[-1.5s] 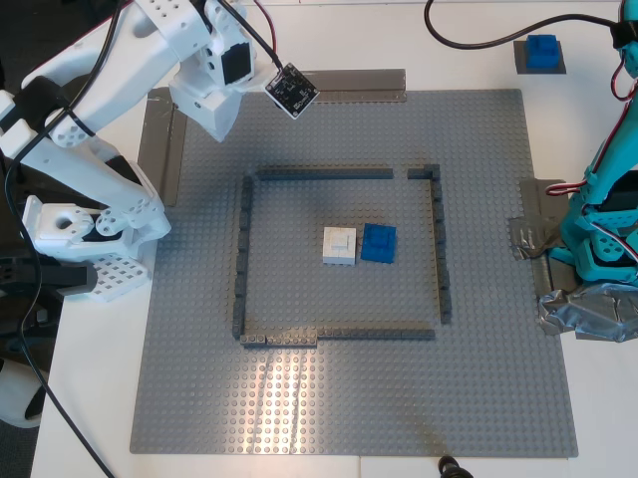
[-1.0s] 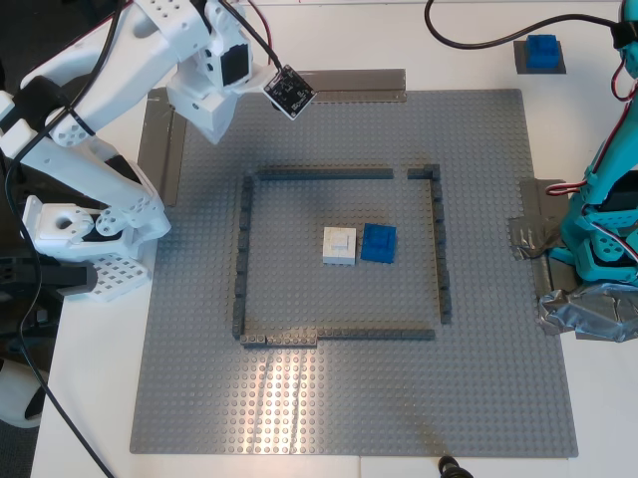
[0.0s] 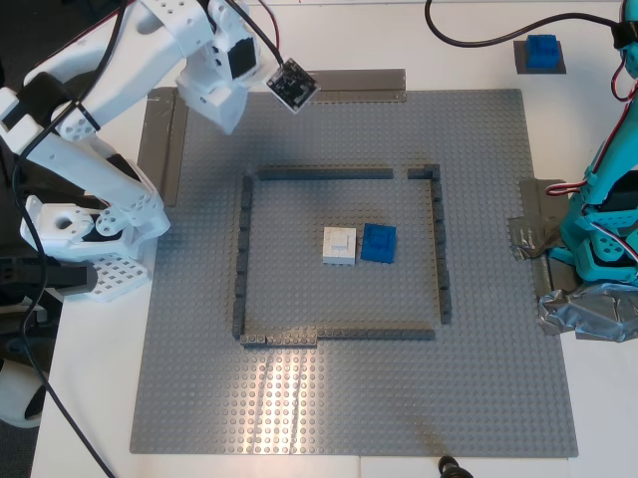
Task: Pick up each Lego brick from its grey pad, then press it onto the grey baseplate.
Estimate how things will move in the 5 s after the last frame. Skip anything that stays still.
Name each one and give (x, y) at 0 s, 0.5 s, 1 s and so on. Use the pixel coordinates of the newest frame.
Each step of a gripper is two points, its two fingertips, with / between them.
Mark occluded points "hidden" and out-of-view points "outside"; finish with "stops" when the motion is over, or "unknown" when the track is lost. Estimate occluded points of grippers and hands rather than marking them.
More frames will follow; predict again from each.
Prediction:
orange Lego brick: hidden hidden (217, 38) (217, 38) (217, 38) (217, 38) (219, 37) (221, 36) (215, 17) (216, 27) (231, 94)
robot's left gripper: outside outside outside outside outside (552, 4)/outside (547, 34)/(540, 9) (544, 42)/(538, 20) (542, 50)/(537, 28) (542, 49)/(538, 35) (542, 48)/(541, 41)
robot's right gripper: (228, 132)/(229, 131) (236, 89)/(236, 89) (219, 40)/(220, 40) (206, 18)/(207, 18) (210, 46)/(213, 28) (217, 41)/(219, 18) (220, 46)/(222, 27) (222, 45)/(222, 37) (218, 23)/(219, 14) (215, 34)/(217, 25) (223, 97)/(230, 89)

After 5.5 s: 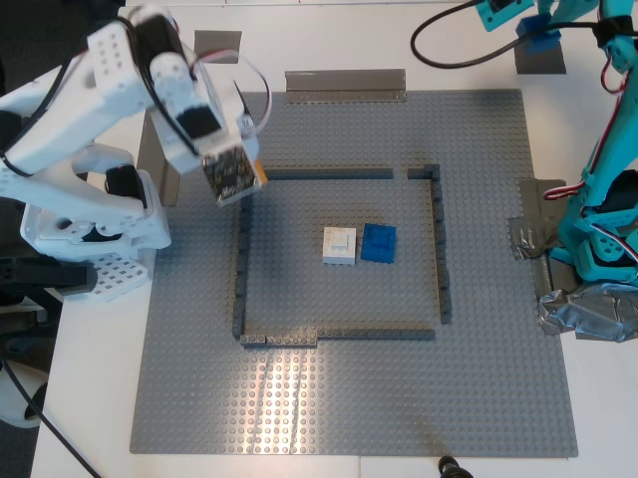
orange Lego brick: (247, 174) (278, 226) (308, 278) (323, 295) (295, 274) (289, 260) (298, 252) (305, 246) hidden hidden hidden
blue Lego brick: (538, 34) (501, 100) (464, 166) (439, 205) (435, 211) (431, 220) (426, 229) (420, 236) (414, 239) (413, 246) (413, 247)
robot's left gripper: (541, 31)/(538, 24) (475, 88)/(468, 82) (458, 169)/(448, 166) (437, 202)/(427, 199) (436, 208)/(427, 205) (434, 217)/(425, 215) (425, 229)/(416, 228) (420, 230)/(411, 229) (415, 230)/(406, 228) (413, 239)/(403, 238) (412, 241)/(403, 239)
robot's right gripper: (233, 171)/(243, 167) (263, 242)/(274, 241) (289, 289)/(300, 290) (318, 291)/(329, 292) (303, 279)/(314, 280) (280, 247)/(290, 248) (291, 244)/(302, 244) stops

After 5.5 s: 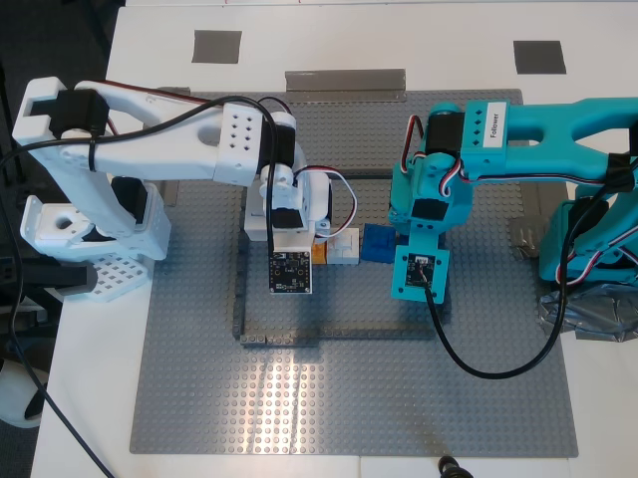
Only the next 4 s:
robot's left gripper: (412, 241)/(403, 240) (413, 242)/(402, 240) (415, 238)/(400, 235) (419, 186)/(405, 179) (496, 27)/(496, 26) (542, 7)/(542, 6) outside outside outside
robot's right gripper: (298, 244)/(308, 245) (298, 242)/(311, 242) (293, 243)/(313, 243) (282, 233)/(302, 233) (264, 188)/(280, 185) (261, 113)/(261, 113) (238, 57)/(238, 56) (219, 67)/(219, 67) (223, 72)/(223, 72)

